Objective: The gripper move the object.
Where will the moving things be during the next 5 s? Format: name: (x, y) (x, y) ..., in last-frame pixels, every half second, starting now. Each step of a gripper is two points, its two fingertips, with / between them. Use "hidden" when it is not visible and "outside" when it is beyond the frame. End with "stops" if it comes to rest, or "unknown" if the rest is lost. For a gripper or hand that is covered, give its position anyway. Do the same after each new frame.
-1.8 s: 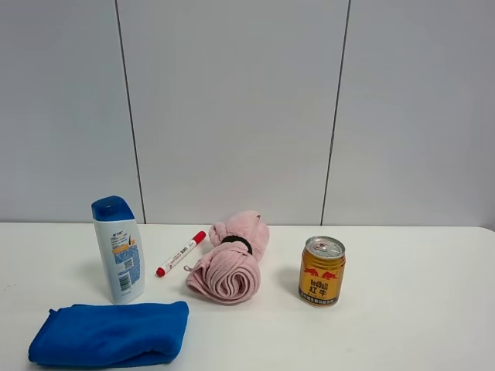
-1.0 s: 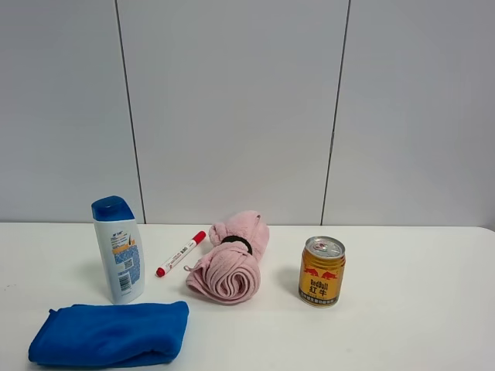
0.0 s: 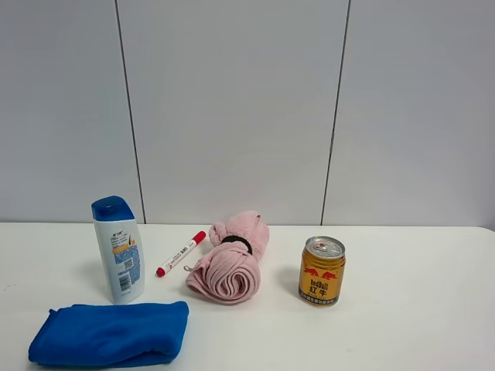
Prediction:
black robot gripper: outside outside outside outside outside outside (487, 229)/(456, 217) (464, 214)/(412, 206) (435, 212)/(408, 204) (406, 209)/(403, 202) (393, 207)/(399, 199)

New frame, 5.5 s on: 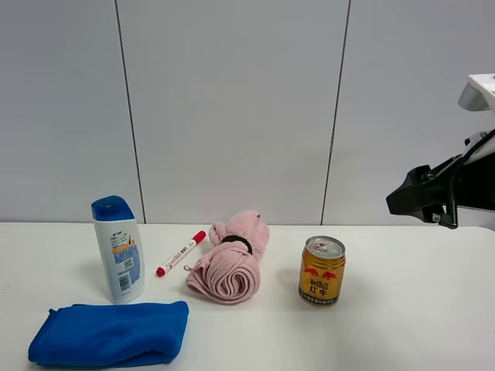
black robot gripper: (387, 205)/(396, 197) (392, 223)/(399, 214) (386, 241)/(395, 231) (362, 272)/(378, 259) (339, 288)/(374, 268) (338, 287)/(383, 267) (334, 298)/(379, 275) (330, 307)/(374, 282) (324, 296)/(366, 271) (314, 286)/(356, 262) (310, 300)/(350, 275)

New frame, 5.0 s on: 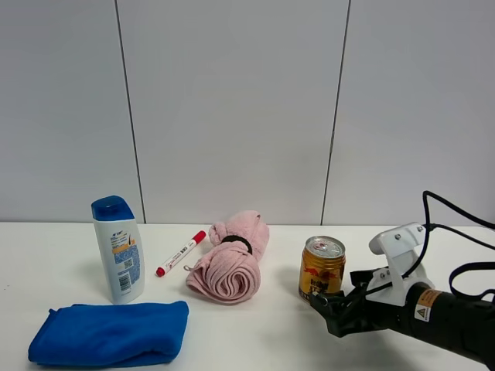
gold Red Bull can: (322, 271) (322, 271) (322, 271) (322, 271) (322, 271) (322, 271) (322, 271) (320, 272) (319, 273) (318, 254) (286, 247)
black robot gripper: (310, 300)/(350, 275) (304, 302)/(343, 277) (305, 303)/(344, 276) (306, 299)/(345, 272) (298, 283)/(336, 257) (289, 267)/(327, 242) (286, 274)/(323, 250) (289, 277)/(319, 259) (290, 276)/(318, 260) (287, 257)/(314, 242) (253, 252)/(283, 235)

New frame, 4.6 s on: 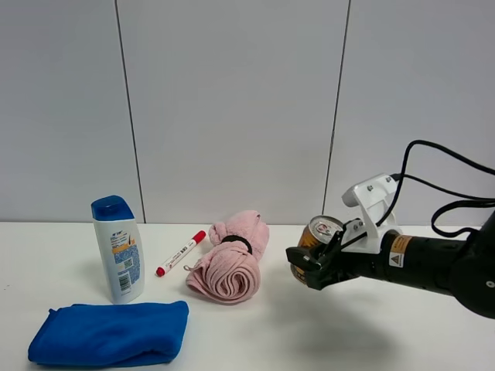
gold Red Bull can: (318, 251) (281, 246) (252, 248) (245, 270) (243, 294) (235, 301) (227, 308) (219, 314) (211, 320) stops
black robot gripper: (287, 254)/(314, 240) (248, 252)/(278, 234) (216, 255)/(249, 234) (211, 281)/(243, 255) (208, 308)/(239, 279) (200, 315)/(232, 286) (192, 322)/(224, 294) (184, 329)/(216, 300) (175, 336)/(209, 306) (169, 330)/(203, 295) (162, 323)/(198, 281)

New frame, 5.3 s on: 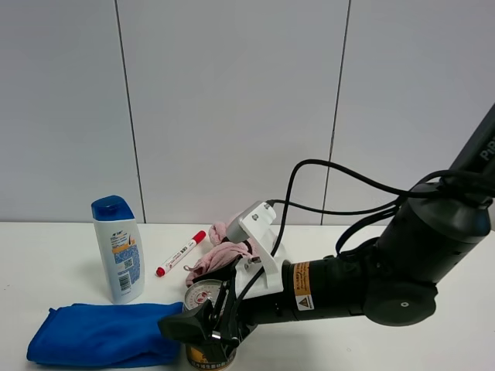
black robot gripper: (159, 326)/(194, 282) (163, 261)/(198, 226) (184, 133)/(217, 120) (302, 69)/(318, 61) (490, 58)/(486, 53) outside outside outside outside outside outside

